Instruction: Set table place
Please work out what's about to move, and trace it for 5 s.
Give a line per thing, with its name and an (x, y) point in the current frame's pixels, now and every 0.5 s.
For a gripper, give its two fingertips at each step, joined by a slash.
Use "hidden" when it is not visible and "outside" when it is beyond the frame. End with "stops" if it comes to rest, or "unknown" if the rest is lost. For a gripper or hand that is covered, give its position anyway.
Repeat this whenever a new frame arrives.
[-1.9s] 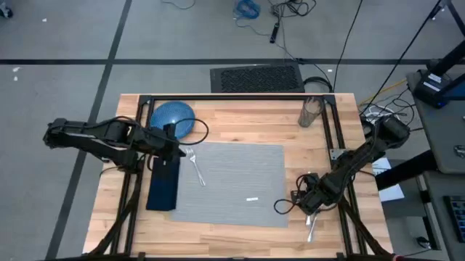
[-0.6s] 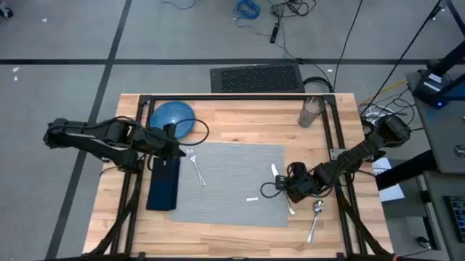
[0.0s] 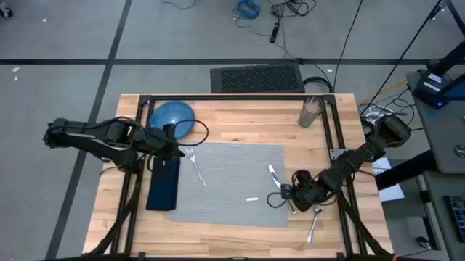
silver knife: (282, 188) (282, 189) (280, 189) (277, 189) (274, 188) (269, 186) (264, 186) (260, 186) (260, 186) (256, 187) (254, 188)
grey placemat: (230, 183) (230, 183) (229, 183) (228, 183) (227, 183) (227, 183) (225, 183) (223, 183) stops
right gripper: (285, 197)/(292, 195) (289, 202)/(294, 200) (283, 198)/(288, 197) (278, 194)/(282, 193) (272, 190)/(276, 190) (267, 188)/(271, 188) (263, 189)/(267, 189) (259, 190)/(264, 190) (259, 191)/(263, 191) (255, 191)/(259, 191) (253, 191)/(257, 191)

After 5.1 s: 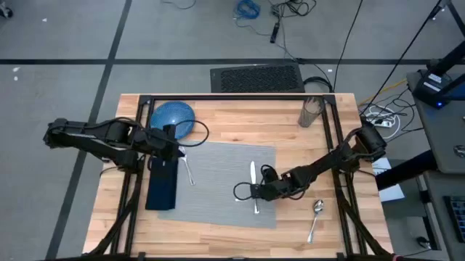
right gripper: (253, 191)/(257, 191) (253, 191)/(257, 191) (253, 191)/(257, 191) (252, 192)/(256, 192) (249, 194)/(254, 194) (262, 199)/(272, 199) (292, 213)/(303, 214) (302, 218)/(313, 219) (308, 220)/(317, 221) (310, 218)/(314, 219) (299, 209)/(303, 209)

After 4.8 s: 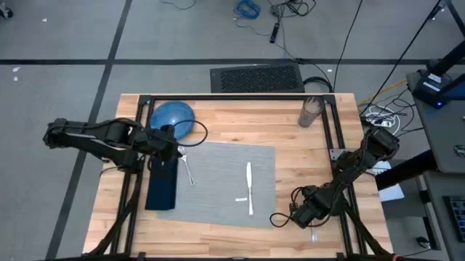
silver spoon: (311, 219) hidden hidden (262, 186) stops
right gripper: (309, 217)/(312, 217) (285, 198)/(288, 198) (274, 191)/(277, 191) (262, 184)/(266, 184) (258, 183)/(265, 183) (257, 183)/(266, 183) (251, 178)/(261, 177) (250, 182)/(260, 176) (249, 187)/(259, 176) stops

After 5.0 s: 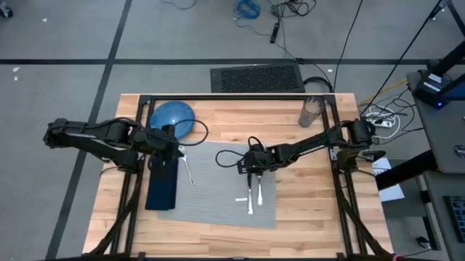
left gripper: (183, 155)/(171, 157) (183, 155)/(171, 157) (183, 155)/(171, 157) (183, 155)/(171, 157) (183, 155)/(172, 157) (184, 155)/(172, 157) (184, 155)/(172, 157) (184, 155)/(172, 157) (184, 155)/(172, 157) (184, 155)/(172, 157) (198, 156)/(187, 157)
right gripper: (249, 188)/(259, 176) (250, 186)/(261, 181) (250, 191)/(261, 188) (251, 196)/(262, 194) (250, 193)/(261, 188) (250, 190)/(261, 181) (249, 187)/(260, 176) (249, 188)/(260, 177) (249, 188)/(260, 179) (250, 186)/(261, 178) (255, 192)/(266, 186)

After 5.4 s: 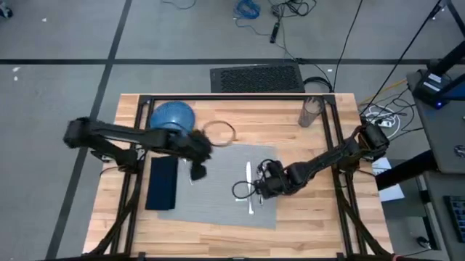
left gripper: (210, 157)/(198, 158) (240, 178)/(229, 175) (227, 170)/(214, 169) (205, 163)/(193, 163) (198, 160)/(185, 160) stops
right gripper: (259, 196)/(270, 192) (275, 187)/(284, 183) (267, 183)/(276, 178) (254, 170)/(263, 164) (249, 183)/(257, 169) stops

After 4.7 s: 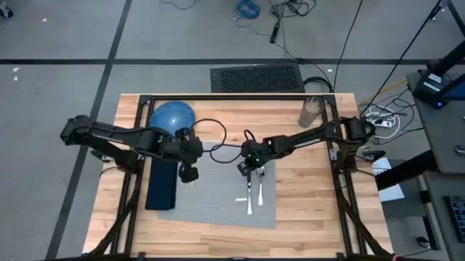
silver fork: (187, 165) (187, 165) (187, 165) hidden hidden (187, 165) (187, 165) (187, 165) (186, 165) (186, 166) (178, 171)
left gripper: (197, 161)/(185, 161) (196, 162)/(184, 162) (195, 165)/(183, 165) (196, 165)/(184, 165) (195, 164)/(183, 164) (192, 163)/(180, 163) (191, 165)/(180, 165) (189, 167)/(182, 167) (188, 168)/(184, 167) (187, 168)/(184, 167) (180, 171)/(176, 170)
right gripper: (249, 185)/(257, 170) (249, 185)/(257, 170) (249, 184)/(257, 170) (249, 185)/(257, 169) (255, 177)/(263, 164) (265, 166)/(273, 160) stops

